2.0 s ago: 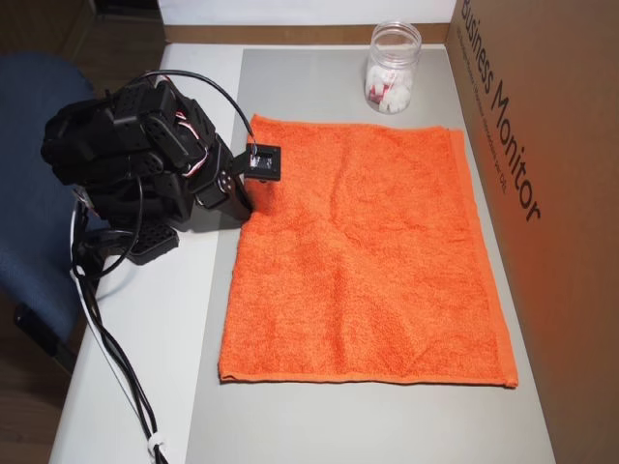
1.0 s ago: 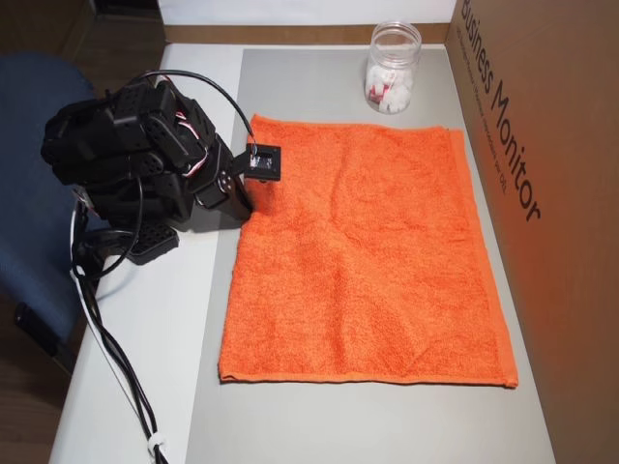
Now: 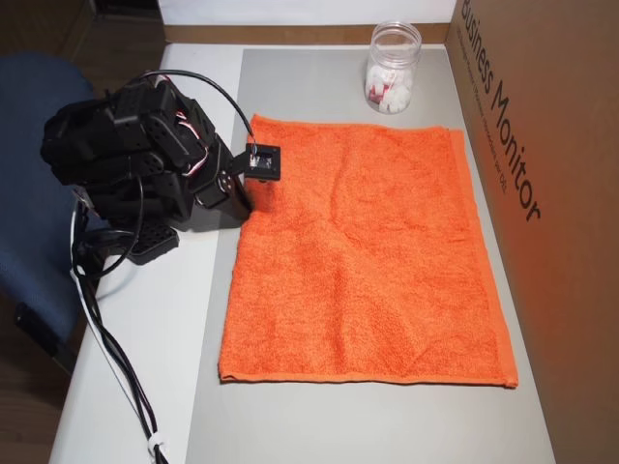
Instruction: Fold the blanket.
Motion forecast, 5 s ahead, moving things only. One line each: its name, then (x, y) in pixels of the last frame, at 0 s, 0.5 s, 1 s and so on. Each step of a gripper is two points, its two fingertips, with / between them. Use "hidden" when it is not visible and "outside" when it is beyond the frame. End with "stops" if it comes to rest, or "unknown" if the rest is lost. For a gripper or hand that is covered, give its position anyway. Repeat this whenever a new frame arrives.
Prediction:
black robot gripper: (247, 218)/(251, 212) (243, 186)/(247, 180) (240, 153)/(243, 149) (237, 121)/(239, 117) (244, 103)/(243, 100) (253, 103)/(234, 93) (258, 106)/(231, 98) (264, 111)/(238, 105) (265, 123)/(239, 115) (266, 135)/(241, 124) (267, 144)/(242, 132)

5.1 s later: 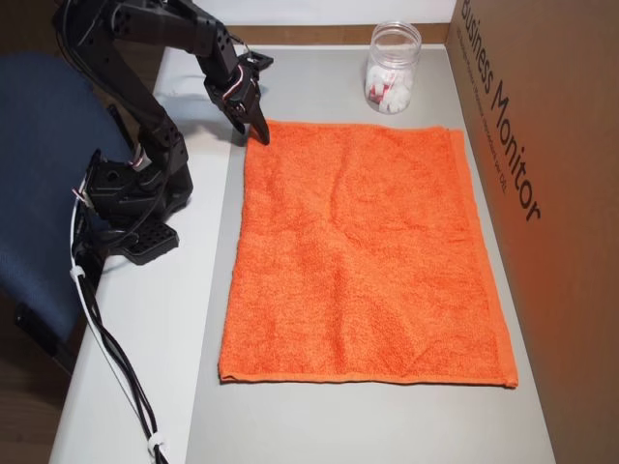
orange towel: (362, 258) (355, 253) (350, 250) (344, 242) (338, 234) (336, 231) (336, 228) (336, 224) (337, 218) (342, 221) (347, 229)
black robot gripper: (267, 145)/(243, 133) (258, 138)/(243, 130) (251, 135)/(244, 129) (247, 118)/(240, 112) (243, 102)/(237, 95) (246, 89)/(241, 83) (258, 77)/(252, 71) (278, 51)/(273, 44) (286, 29)/(281, 23) (312, 35)/(309, 29) (340, 49)/(338, 43)

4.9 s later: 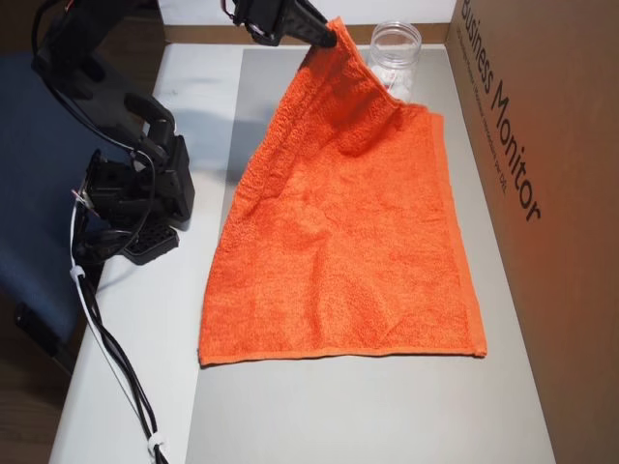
orange towel: (346, 226) (352, 240) (362, 257) (370, 271) (371, 273) (372, 275) (373, 276) (373, 276) (372, 276) (374, 282) (375, 284)
black robot gripper: (336, 42)/(333, 36) (360, 78)/(359, 71) (400, 114)/(400, 104) (435, 153)/(435, 140) (451, 202)/(451, 189) (466, 252)/(466, 238) (479, 294)/(478, 278) (479, 309)/(476, 288) (479, 325)/(475, 298) (479, 308)/(475, 280) (461, 304)/(459, 275)

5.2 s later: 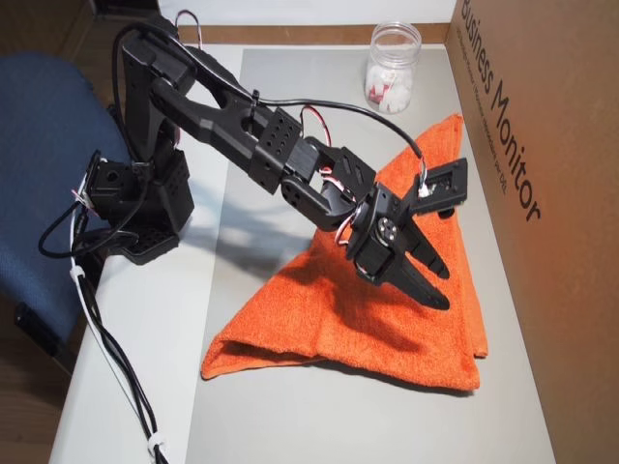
black robot gripper: (449, 306)/(448, 276) (420, 274)/(426, 240) (366, 265)/(378, 232) (312, 256)/(330, 224) (260, 256)/(282, 227) (221, 291)/(241, 274) (210, 313)/(227, 309) (213, 322)/(232, 319) (216, 331)/(237, 329) (217, 341)/(239, 340) (209, 352)/(230, 352)

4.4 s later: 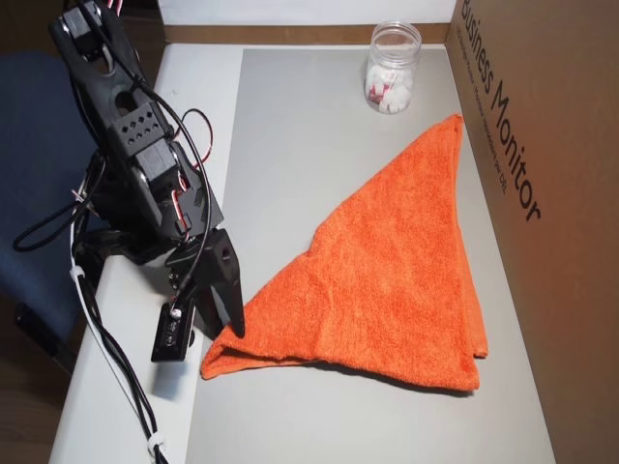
orange towel: (375, 284) (367, 291) (359, 297) (346, 306) (331, 317) (328, 324) (347, 307) (357, 278) (365, 265) (372, 253) (376, 247)
black robot gripper: (219, 338)/(241, 337) (211, 350)/(232, 350) (203, 361)/(222, 362) (190, 372)/(209, 375) (175, 373)/(196, 378) (179, 330)/(204, 331) (232, 254)/(258, 241) (281, 176)/(301, 153) (328, 135)/(338, 115) (374, 95)/(376, 78) (397, 83)/(394, 71)

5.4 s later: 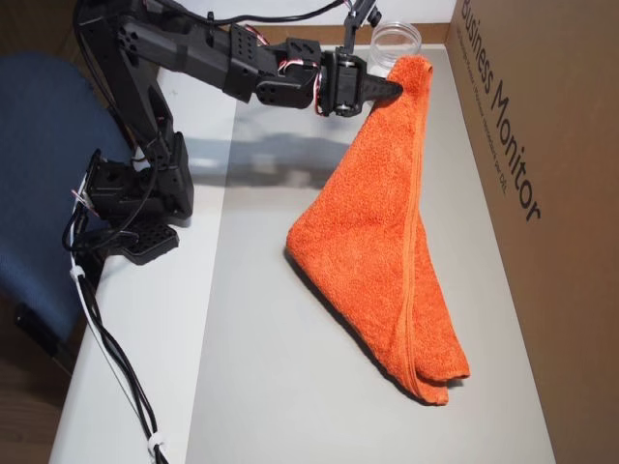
black robot gripper: (402, 90)/(398, 82) (401, 101)/(397, 95) (394, 124)/(390, 118) (392, 131)/(387, 122) (389, 126)/(384, 116) (382, 109)/(378, 104) (376, 94)/(373, 90) (377, 66)/(374, 61) (375, 73)/(374, 67) (360, 106)/(359, 100) (344, 130)/(344, 123)

